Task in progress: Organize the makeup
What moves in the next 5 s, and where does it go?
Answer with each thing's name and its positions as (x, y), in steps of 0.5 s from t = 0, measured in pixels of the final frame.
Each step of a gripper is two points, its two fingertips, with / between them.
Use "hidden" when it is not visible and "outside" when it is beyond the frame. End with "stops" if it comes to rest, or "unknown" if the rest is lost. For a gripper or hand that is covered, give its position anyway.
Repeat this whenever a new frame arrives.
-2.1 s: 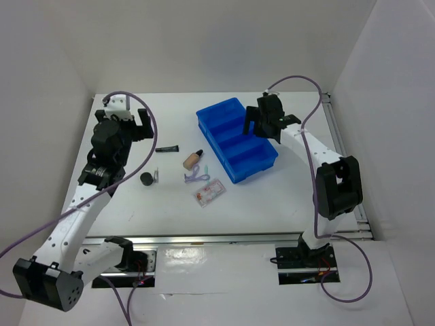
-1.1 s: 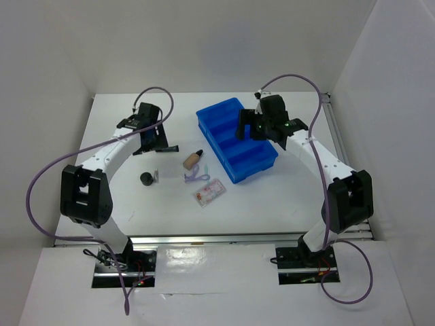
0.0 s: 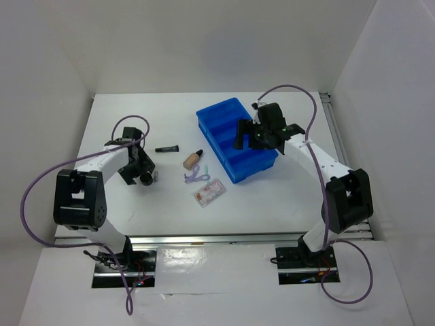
round black jar: (146, 179) (145, 181) (155, 143) (206, 124) (229, 120) (229, 127) (229, 132) (235, 128) stops
robot's left gripper: (135, 183)/(150, 173) (138, 182)/(148, 176) (146, 140)/(157, 134) (202, 122)/(213, 120) (223, 118)/(234, 117) (224, 127)/(234, 126) (222, 130)/(236, 129) (216, 119)/(222, 119) (183, 152)/(200, 153) (181, 160)/(197, 162) (185, 158)/(193, 159)
robot's right gripper: (234, 146)/(255, 146) (232, 147)/(253, 147) (233, 147)/(254, 147) (241, 137)/(263, 139) (253, 143)/(276, 147) (253, 148)/(276, 152) (253, 148)/(275, 153) (253, 148)/(275, 153) (253, 149)/(275, 154) (252, 150)/(274, 155) (251, 153)/(273, 158)

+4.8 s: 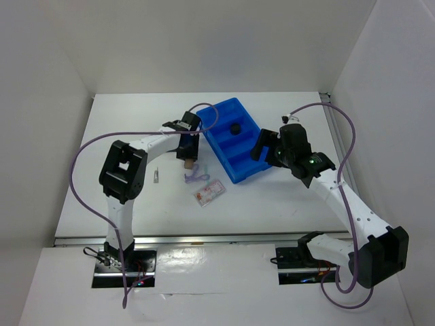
beige foundation bottle with black cap: (189, 160) (189, 142) (228, 107) (228, 120) (226, 137) stops
black tube: (167, 149) (167, 149) (167, 149) (167, 149) (167, 149) (167, 149) (167, 149) (167, 148) (166, 144) (187, 120) (209, 112)
robot's left gripper: (186, 159)/(194, 160) (185, 138)/(194, 139) (225, 106)/(232, 107) (225, 120)/(234, 122) (224, 118)/(235, 120) (180, 119)/(186, 118) (162, 152)/(175, 144) (166, 155)/(173, 147) (170, 147)/(170, 147) (182, 124)/(182, 124) (216, 109)/(216, 109)
robot's right gripper: (251, 153)/(273, 158) (250, 153)/(272, 158) (251, 153)/(273, 159) (253, 154)/(275, 160) (253, 154)/(275, 160) (252, 154)/(274, 159) (250, 155)/(272, 160) (247, 158)/(269, 163) (247, 160)/(268, 164) stops

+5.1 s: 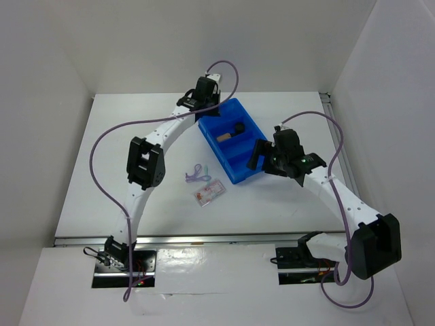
black tube: (213, 113) (225, 116) stops
small silver tube: hidden hidden (156, 175) (156, 175) (157, 173) (185, 143) (213, 114) (219, 122) stops
robot's left gripper: (218, 111)/(218, 111) (219, 111)/(230, 114) (171, 130)/(183, 128) (149, 176)/(162, 170) (155, 174)/(157, 173) (192, 129)/(192, 129) (212, 112)/(216, 113) (211, 110)/(228, 115) (156, 132)/(178, 129) (121, 147)/(141, 137) (119, 147)/(138, 136)
robot's right gripper: (248, 165)/(269, 170) (249, 165)/(270, 171) (249, 165)/(270, 170) (248, 165)/(270, 170) (248, 164)/(269, 168) (248, 162)/(269, 167) (249, 161)/(270, 167) (249, 163)/(270, 168) (196, 173)/(218, 164) (180, 183)/(193, 174) (180, 176)/(188, 172)

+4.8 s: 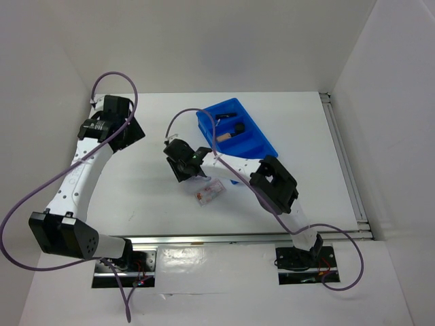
purple eyelash curler: (198, 175) (198, 175) (202, 170) (214, 158) (226, 146) (233, 139) hidden (232, 149) stops
robot's right gripper: (179, 177)/(186, 173) (182, 178)/(188, 174) (185, 178)/(187, 176) (180, 169)/(180, 169) (211, 134)/(211, 134) (229, 145)/(229, 145) (224, 147)/(237, 140) (205, 144)/(213, 140) (197, 177)/(209, 172) (201, 181)/(209, 178) (196, 173)/(199, 171)

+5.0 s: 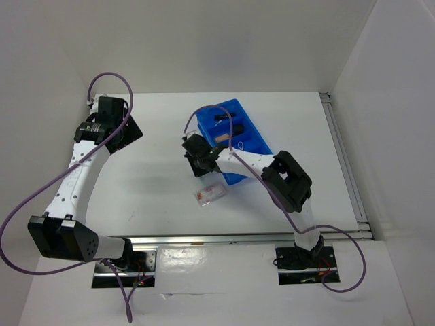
mint green eyebrow razor: (202, 173) (226, 145) (239, 142) (233, 147) (229, 148) stops
clear pink eyelash case: (211, 194) (211, 194) (211, 194) (211, 194) (211, 194) (211, 194) (211, 194) (211, 194) (211, 194) (210, 193) (235, 169)
robot's left gripper: (118, 146)/(136, 135) (118, 146)/(136, 135) (118, 146)/(136, 136) (117, 146)/(135, 136) (116, 146)/(135, 136) (135, 145)/(155, 139) (182, 189)/(200, 198) (199, 187)/(214, 201) (202, 189)/(214, 201) (198, 190)/(210, 202) (235, 147)/(247, 159)
robot's right gripper: (196, 173)/(199, 171) (207, 133)/(210, 132) (243, 144)/(245, 146) (231, 136)/(243, 143) (198, 155)/(216, 150) (202, 197)/(224, 195) (251, 176)/(275, 185) (268, 178)/(291, 191) (268, 178)/(291, 191) (268, 178)/(292, 191) (271, 176)/(294, 190)

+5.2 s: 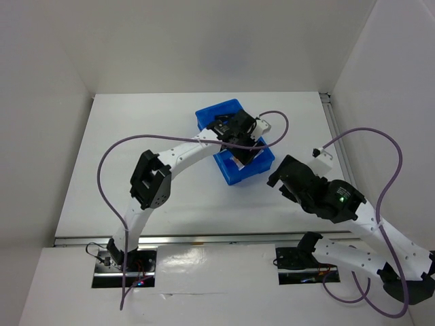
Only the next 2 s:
robot's left gripper: (240, 152)/(250, 163) (239, 149)/(253, 163) (222, 128)/(241, 138) (134, 136)/(157, 130) (134, 137)/(157, 130)
robot's right gripper: (272, 176)/(295, 190) (271, 176)/(294, 190) (266, 168)/(291, 180) (254, 137)/(279, 144) (301, 119)/(320, 133)

